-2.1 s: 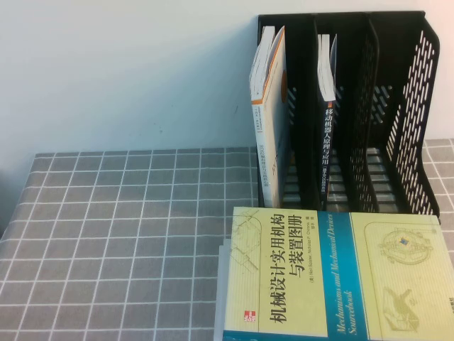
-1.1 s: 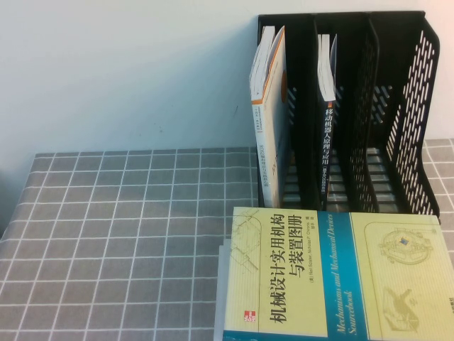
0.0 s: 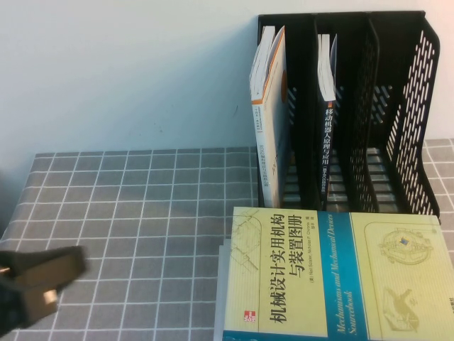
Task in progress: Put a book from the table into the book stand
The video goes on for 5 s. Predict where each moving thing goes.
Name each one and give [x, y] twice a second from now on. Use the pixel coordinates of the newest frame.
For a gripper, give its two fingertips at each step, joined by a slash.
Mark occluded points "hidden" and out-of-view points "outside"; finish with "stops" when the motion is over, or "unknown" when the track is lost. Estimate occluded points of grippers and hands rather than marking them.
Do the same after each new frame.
yellow and blue hardcover book: [339, 278] [339, 278] [323, 277] [307, 277] [296, 276] [289, 276] [283, 276] [280, 272] [305, 222] [346, 142] [355, 110]
robot's left gripper: [84, 252]/[84, 252] [156, 242]/[156, 242] [154, 226]/[154, 226] [152, 219]/[152, 219] [165, 242]/[181, 223] [186, 274]/[200, 248] [198, 282]/[209, 254] [207, 269]/[211, 257] [206, 189]/[210, 180] [310, 36]/[324, 27] [347, 20]/[365, 14]
robot's right gripper: outside outside [443, 278]/[443, 278] [427, 274]/[427, 274] [393, 274]/[393, 274] [385, 274]/[385, 274] [381, 273]/[381, 273] [382, 272]/[382, 272] outside outside outside

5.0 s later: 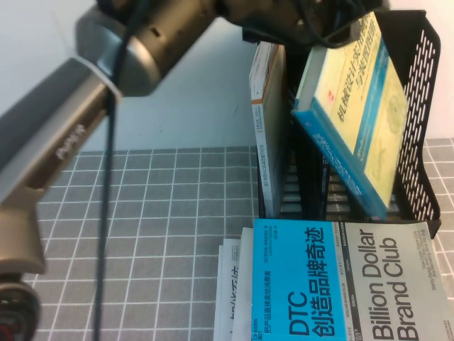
yellow and blue hardcover book: [355, 110] [371, 103] [387, 95] [392, 89] [392, 115] [389, 124] [391, 119] stops
robot's left gripper: [347, 20]/[365, 14] [363, 13]/[381, 6] outside outside [396, 38]/[415, 33] [397, 69]/[414, 66] [372, 57]/[410, 45] [380, 34]/[380, 34] outside outside outside

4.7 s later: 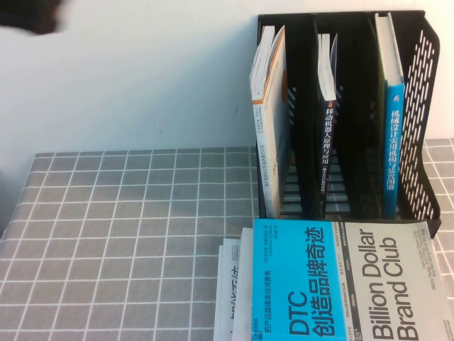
robot's left gripper: outside outside [8, 206]/[8, 207] outside outside outside [14, 216]/[14, 216] [15, 216]/[15, 216] outside outside outside

